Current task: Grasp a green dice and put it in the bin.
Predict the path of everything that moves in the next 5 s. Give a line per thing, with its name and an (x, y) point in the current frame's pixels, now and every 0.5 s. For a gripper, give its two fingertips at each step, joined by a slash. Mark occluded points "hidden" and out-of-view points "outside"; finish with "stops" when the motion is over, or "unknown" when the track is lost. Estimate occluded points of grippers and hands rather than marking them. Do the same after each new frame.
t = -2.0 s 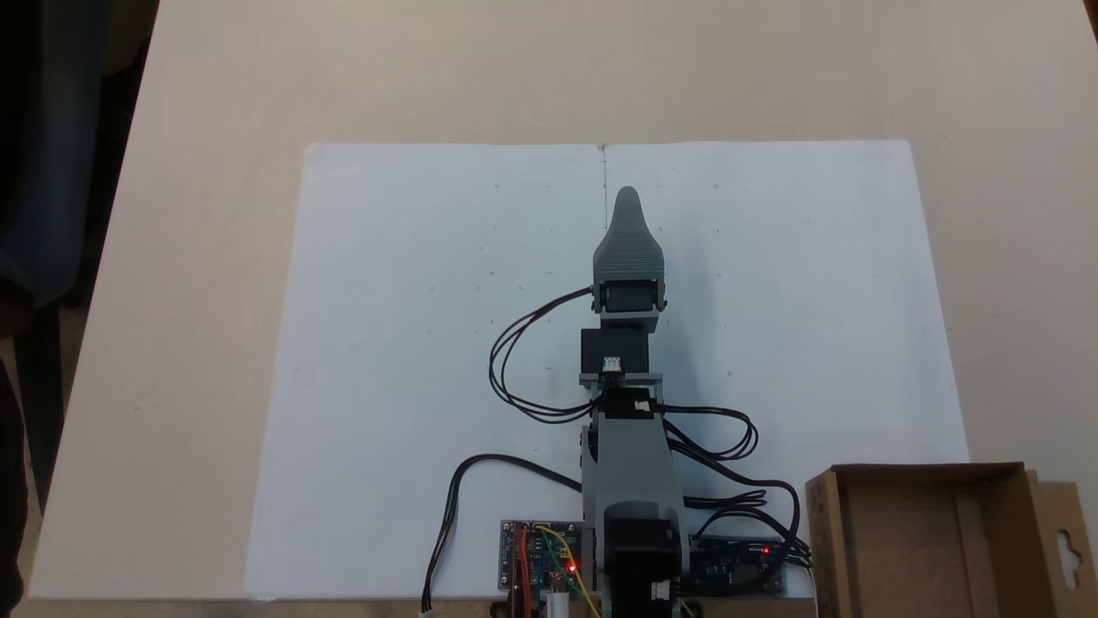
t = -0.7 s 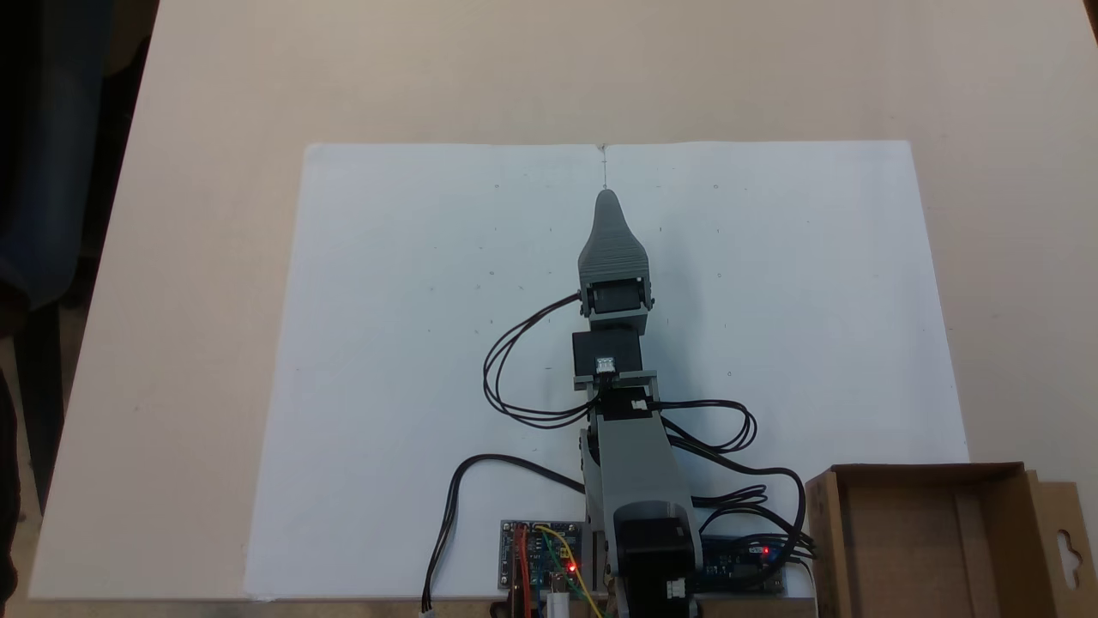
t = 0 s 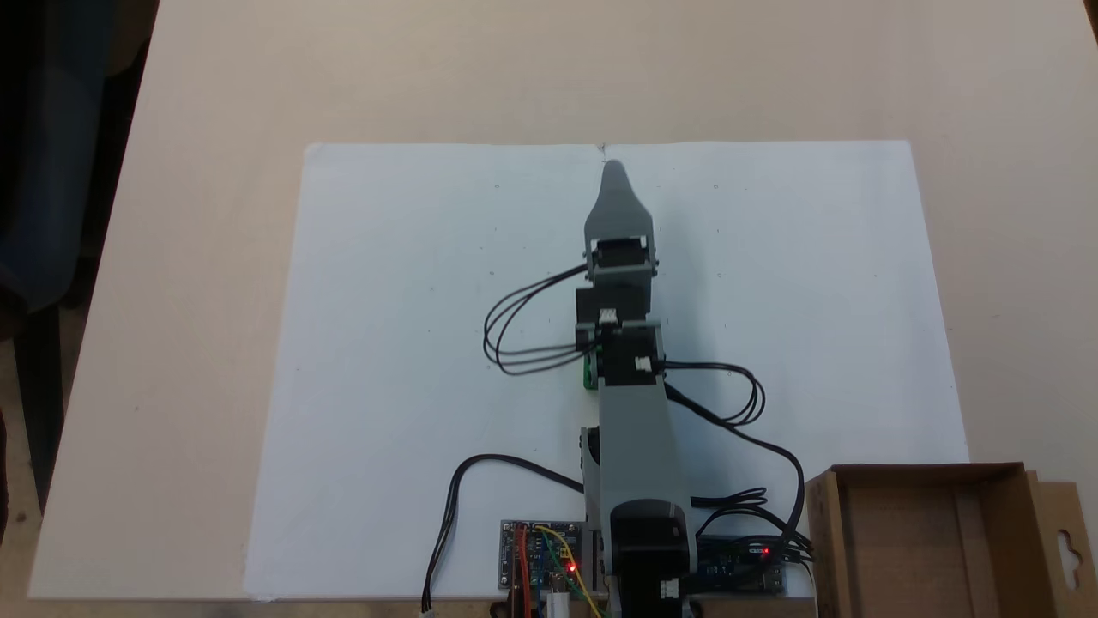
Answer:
gray robot gripper: (612, 163)/(612, 170) (626, 168)/(626, 179) (629, 250)/(629, 266) (624, 296)/(626, 320) (616, 318)/(619, 353) (607, 340)/(612, 386) (606, 340)/(612, 398) (602, 331)/(609, 395) (600, 333)/(607, 395) (600, 333)/(607, 391) (602, 343)/(607, 388)

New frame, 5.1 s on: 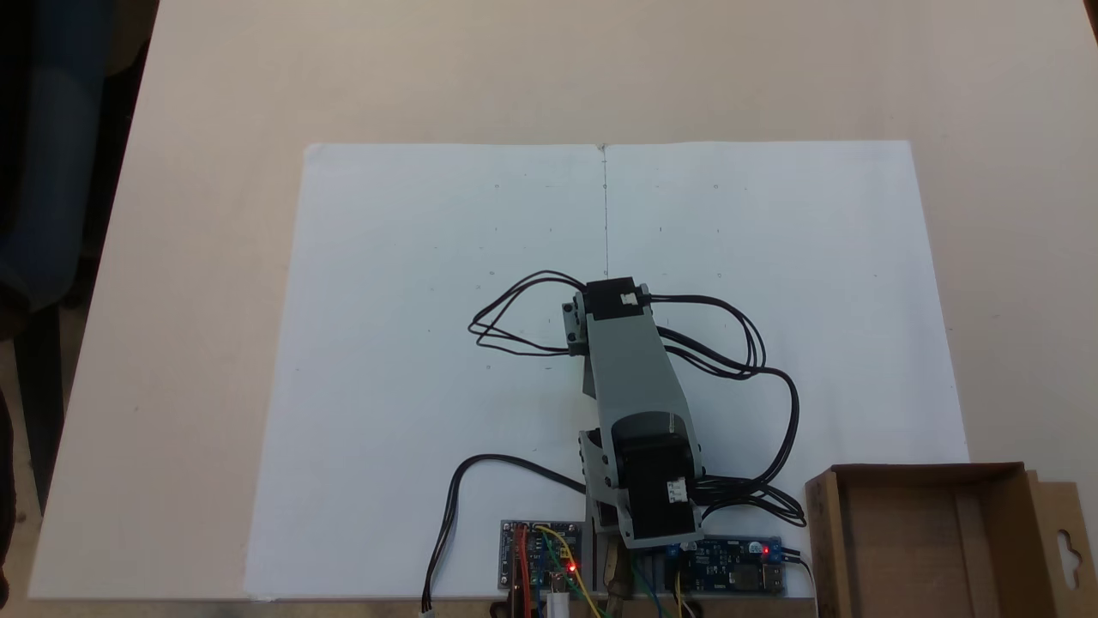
gray robot gripper: (602, 345)/(607, 388) (602, 345)/(607, 388) (693, 247)/(681, 288) (864, 351)/(830, 370) (971, 462)/(924, 461) (981, 532)/(918, 521) (994, 435)/(918, 437) (960, 225)/(911, 263) (688, 117)/(681, 153) (620, 168)/(620, 180) (617, 207)/(617, 216)

